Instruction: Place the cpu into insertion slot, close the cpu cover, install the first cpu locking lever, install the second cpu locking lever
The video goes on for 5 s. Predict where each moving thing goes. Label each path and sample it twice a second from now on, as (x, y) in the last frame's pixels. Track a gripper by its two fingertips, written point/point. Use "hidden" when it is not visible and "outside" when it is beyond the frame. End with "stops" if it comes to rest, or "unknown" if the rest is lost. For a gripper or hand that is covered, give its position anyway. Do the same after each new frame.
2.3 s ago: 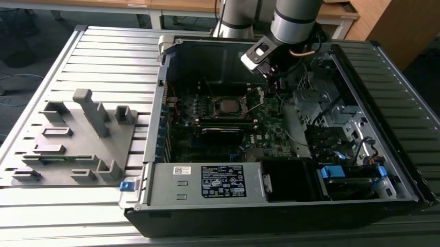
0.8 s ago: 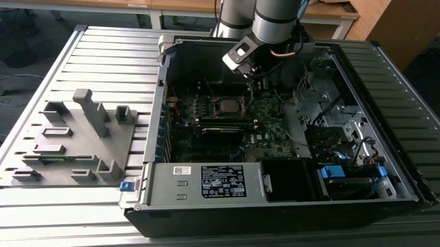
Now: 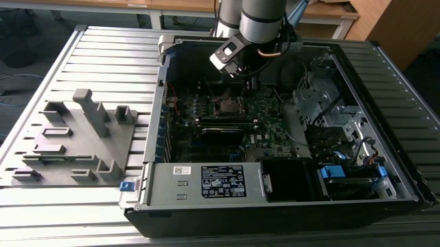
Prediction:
gripper: (249, 96)/(249, 96) (247, 96)/(247, 96) (247, 96)/(247, 96) (246, 96)/(246, 96) (246, 96)/(246, 96) (245, 96)/(244, 96) (240, 96)/(240, 96) stops

